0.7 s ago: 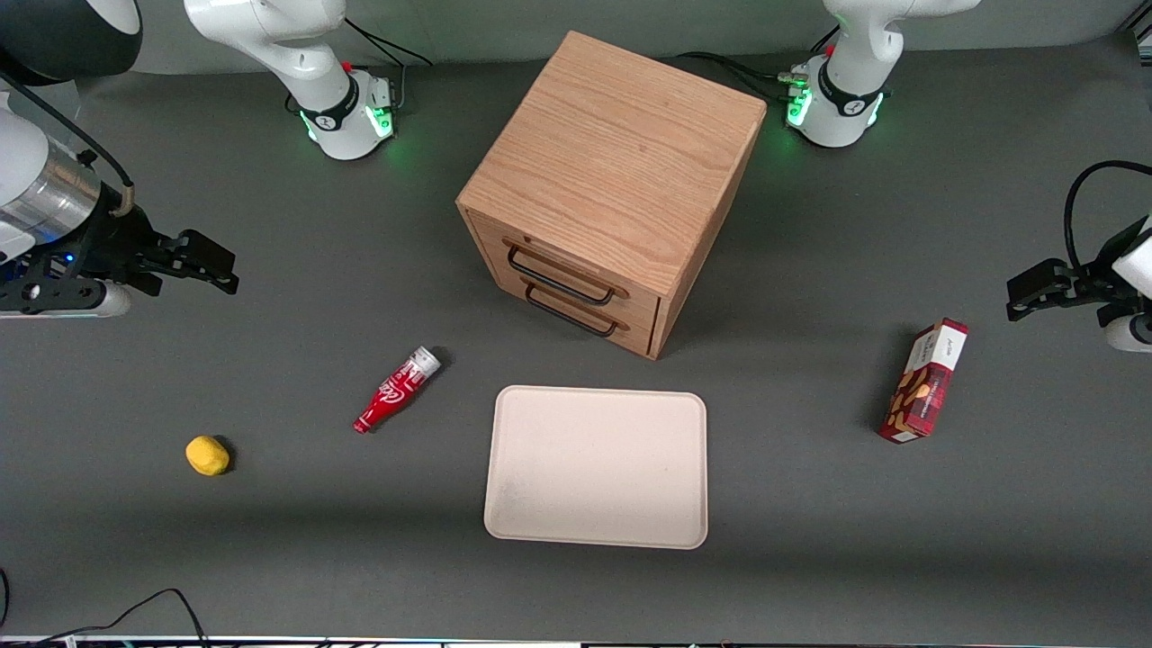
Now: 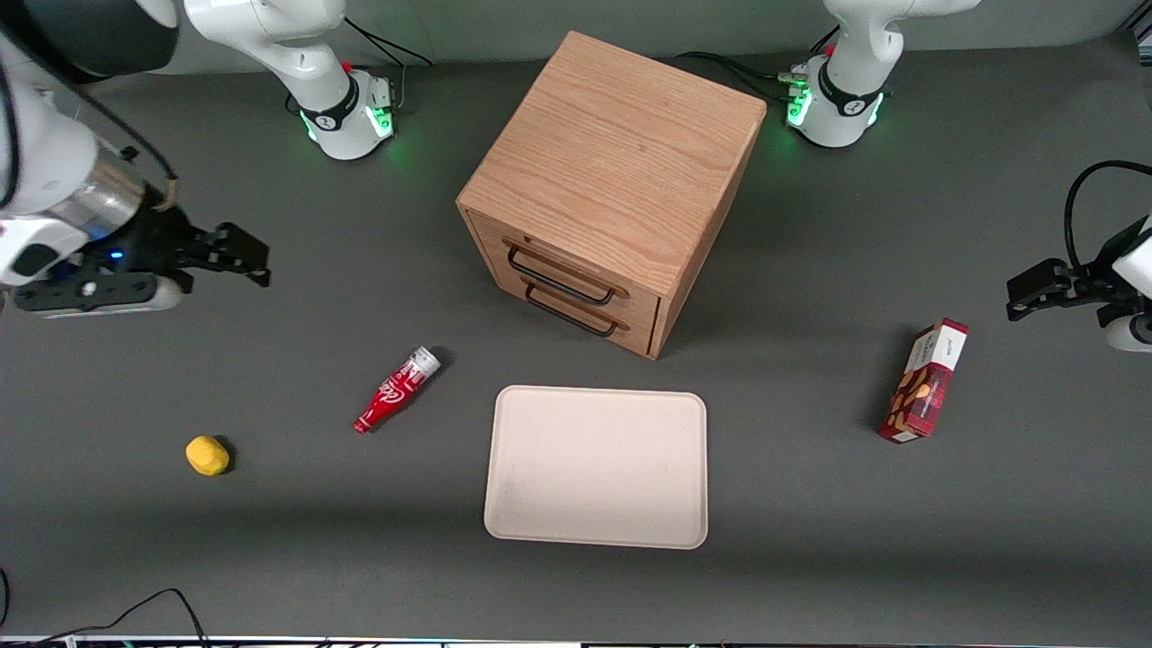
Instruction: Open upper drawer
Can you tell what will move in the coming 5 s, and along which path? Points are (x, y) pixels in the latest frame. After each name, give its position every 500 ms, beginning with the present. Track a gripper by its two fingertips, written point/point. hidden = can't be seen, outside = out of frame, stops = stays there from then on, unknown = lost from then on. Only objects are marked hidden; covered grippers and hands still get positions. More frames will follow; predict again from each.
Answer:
wooden upper drawer with black handle: (601, 214) (601, 214) (601, 214) (601, 214) (601, 214) (600, 216) (582, 249) (553, 297) (542, 317) stops
gripper: (197, 286)/(268, 280) (315, 290)/(376, 253) (429, 308)/(470, 257) (507, 317)/(537, 263) (537, 326)/(564, 273) (538, 338)/(563, 285) (507, 370)/(535, 318) (463, 425)/(498, 374) (452, 441)/(490, 390) (390, 390)/(438, 335) (195, 331)/(270, 305)

